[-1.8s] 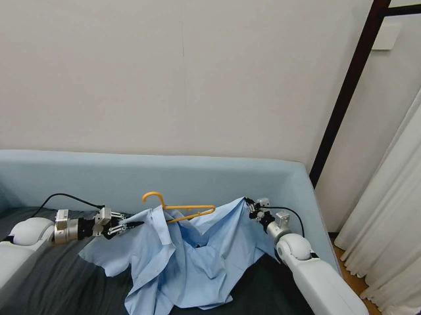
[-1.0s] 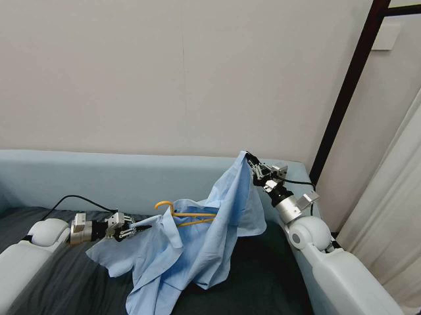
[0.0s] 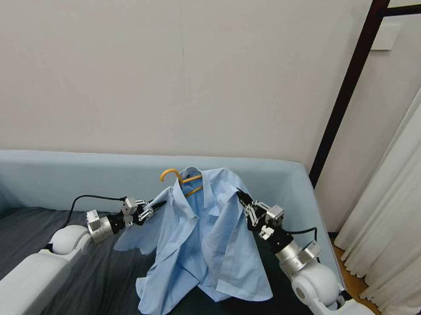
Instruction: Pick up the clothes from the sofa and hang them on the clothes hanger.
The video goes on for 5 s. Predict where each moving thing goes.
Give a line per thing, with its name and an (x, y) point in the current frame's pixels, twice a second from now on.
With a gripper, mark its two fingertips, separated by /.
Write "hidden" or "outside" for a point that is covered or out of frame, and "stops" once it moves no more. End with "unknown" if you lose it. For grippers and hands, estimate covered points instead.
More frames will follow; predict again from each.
light blue shirt: (199, 238) (198, 238) (196, 238) (194, 238) (193, 241) (192, 242) (194, 244) (197, 246) (199, 242) (199, 236) (194, 245)
orange clothes hanger: (185, 189) (190, 190) (195, 191) (201, 192) (200, 199) (198, 204) (201, 207) (206, 209) (205, 199) (201, 192) (201, 206)
robot's left gripper: (162, 199)/(163, 201) (150, 179)/(151, 181) (159, 184)/(160, 186) (175, 201)/(176, 203) (173, 206)/(174, 208) (171, 210)/(172, 212) (175, 220)/(176, 221) (181, 219)/(182, 220) (179, 203)/(180, 205) (178, 201)/(179, 203) (176, 210)/(176, 212)
robot's right gripper: (239, 193)/(238, 193) (239, 233)/(232, 243) (238, 199)/(213, 210) (235, 197)/(211, 205) (238, 197)/(224, 202) (227, 197)/(227, 197) (221, 201)/(221, 201) (222, 216)/(222, 216) (223, 224)/(218, 242) (236, 223)/(226, 251) (253, 187)/(237, 212)

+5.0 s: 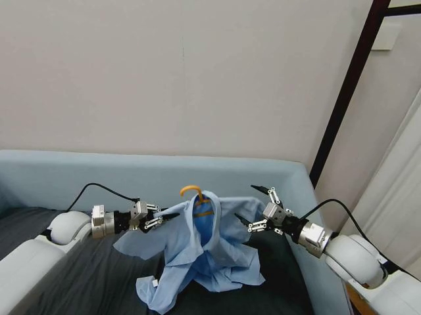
light blue shirt: (194, 245) (199, 255) (200, 256) (201, 252) (210, 238) (233, 224) (270, 211) (282, 201) (278, 203) (275, 200) (270, 196)
orange clothes hanger: (201, 206) (215, 225) (216, 226) (219, 221) (227, 199) (241, 168) (264, 143) (270, 122) (264, 126) stops
robot's left gripper: (176, 210)/(176, 212) (188, 222)/(188, 224) (189, 220)/(188, 222) (190, 220)/(190, 222) (167, 167)/(170, 181) (163, 167)/(173, 190) (193, 175)/(208, 194) (223, 180)/(237, 199) (243, 164)/(255, 178) (248, 168)/(252, 174) (242, 153)/(242, 153)
robot's right gripper: (253, 187)/(237, 212) (250, 215)/(243, 241) (251, 231)/(251, 242) (252, 238)/(252, 240) (262, 218)/(262, 219) (280, 182)/(278, 183) (301, 148)/(299, 149) (308, 136)/(306, 136) (302, 139)/(300, 140) (300, 138)/(298, 139) (302, 136)/(300, 137)

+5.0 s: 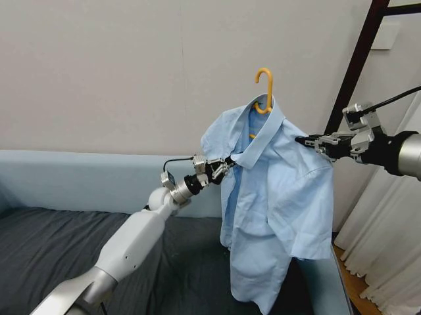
light blue shirt: (270, 196) (274, 190) (280, 200) (282, 194) (316, 177) (372, 151) (380, 160) (365, 147) (352, 131) (344, 133) (342, 133)
orange clothes hanger: (264, 124) (264, 120) (265, 123) (272, 116) (338, 85) (418, 45) hidden (387, 51) (392, 41) (385, 45) (380, 48)
robot's left gripper: (242, 153)/(242, 153) (246, 166)/(246, 167) (225, 168)/(230, 177) (195, 165)/(206, 184) (149, 185)/(168, 192) (144, 188)/(165, 192) (138, 189)/(160, 192) (139, 193)/(161, 195) (137, 194)/(159, 196) (134, 194)/(155, 196) (130, 198)/(152, 198)
robot's right gripper: (302, 136)/(300, 137) (302, 133)/(299, 133) (304, 127)/(302, 127) (311, 121)/(309, 121) (375, 96)/(372, 95) outside outside (399, 74)/(395, 74) (404, 46)/(401, 45) (387, 57)/(384, 56) (397, 48)/(379, 45)

